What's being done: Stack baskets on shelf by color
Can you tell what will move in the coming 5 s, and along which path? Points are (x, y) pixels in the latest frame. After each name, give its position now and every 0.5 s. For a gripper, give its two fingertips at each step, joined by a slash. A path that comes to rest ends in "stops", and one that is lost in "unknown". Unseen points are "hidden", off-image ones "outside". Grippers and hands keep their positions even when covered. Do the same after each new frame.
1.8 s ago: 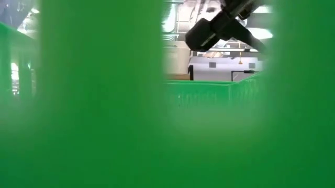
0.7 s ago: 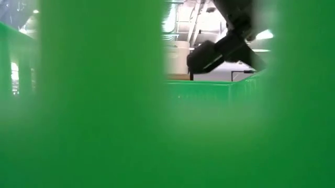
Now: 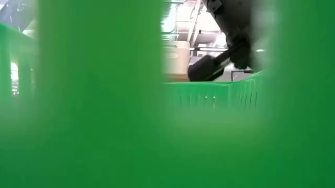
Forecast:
beige plastic basket: hidden hidden (215, 5) (173, 11) (162, 27) (167, 32) (169, 46) (170, 53) (170, 55) (170, 53) (170, 51)
left gripper: (8, 39)/(16, 34) (5, 38)/(12, 32) (3, 37)/(10, 31) (3, 37)/(10, 31) (3, 37)/(10, 31) (4, 39)/(13, 34) (4, 39)/(13, 34) (4, 38)/(13, 33) (72, 39)/(86, 36) (153, 43)/(167, 42) (159, 45)/(165, 45)
right gripper: (278, 90)/(284, 87) (236, 41)/(240, 38) (210, 11)/(213, 8) outside (147, 21)/(150, 20) (150, 26)/(153, 25) (147, 31)/(155, 30) outside outside outside outside

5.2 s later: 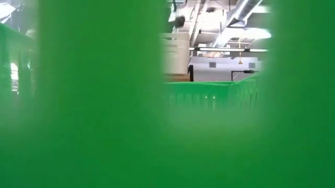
left gripper: (159, 45)/(164, 44) (167, 44)/(174, 44) (162, 30)/(177, 29) (157, 46)/(169, 45) (136, 33)/(153, 33) (104, 20)/(126, 20) (107, 20)/(135, 20) (127, 49)/(166, 49) (133, 79)/(167, 79) (144, 99)/(165, 99) (149, 103)/(156, 103)

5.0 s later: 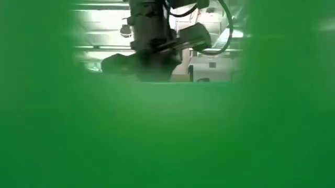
green slotted basket: (167, 89) (196, 27) hidden hidden hidden hidden hidden (132, 62) stops
left gripper: (149, 103)/(156, 103) (162, 25)/(166, 23) (137, 28)/(141, 27) (127, 36)/(131, 36) (128, 47)/(131, 47) (131, 55)/(134, 55) (133, 60)/(136, 60) (136, 62)/(139, 62) (137, 63)/(140, 63) (134, 63)/(143, 63) (127, 48)/(143, 48)

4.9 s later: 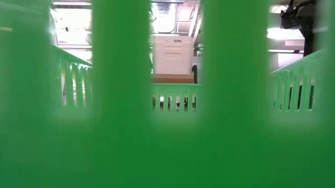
green slotted basket: (167, 99) (167, 99) (167, 99) (167, 99) (171, 82) (178, 52) (185, 23) (173, 18) (149, 29) (134, 37) (131, 42)
left gripper: (128, 53)/(144, 53) (123, 26)/(141, 26) (156, 20)/(194, 25) (171, 68)/(185, 66) (174, 71)/(179, 66) (170, 44)/(175, 40) (165, 16)/(170, 14) (156, 13)/(160, 11) (143, 26)/(146, 25) (135, 35)/(137, 34) (133, 38)/(136, 37)
right gripper: (303, 64)/(306, 63) (303, 64)/(306, 63) (303, 64)/(306, 63) (303, 64)/(306, 63) (302, 64)/(306, 63) (302, 64)/(306, 63) (302, 64)/(305, 64) (300, 63)/(303, 63) (297, 63)/(301, 63) (294, 63)/(298, 63) (291, 64)/(295, 64)

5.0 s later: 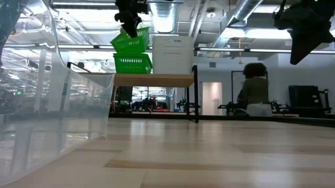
green slotted basket: (131, 42) (132, 50) (132, 54) (132, 58) (132, 61) (132, 57) (132, 61) stops
left gripper: (133, 38)/(136, 37) (136, 49)/(138, 48) (141, 46)/(143, 45) (146, 43)/(149, 42) (149, 43)/(152, 42) (141, 56)/(146, 56) (142, 31)/(145, 30) (110, 14)/(113, 14) (103, 44)/(108, 43) (84, 71)/(96, 70) (66, 99)/(84, 96)

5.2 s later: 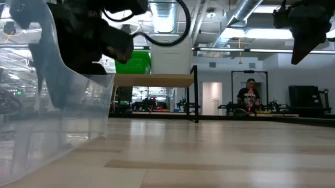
clear plastic bin: (47, 97) (58, 72) (68, 48) (104, 20) (79, 32) (52, 82) (62, 100) (63, 101) (63, 101) (66, 101) (74, 93)
left gripper: (59, 110)/(80, 107) (83, 91)/(97, 90) (107, 73)/(114, 73) (125, 39)/(129, 38) (106, 49)/(109, 48) (90, 86)/(95, 86) (109, 72)/(113, 71) (91, 42)/(96, 41) (43, 66)/(69, 76) (42, 100)/(57, 104) (66, 94)/(71, 93)

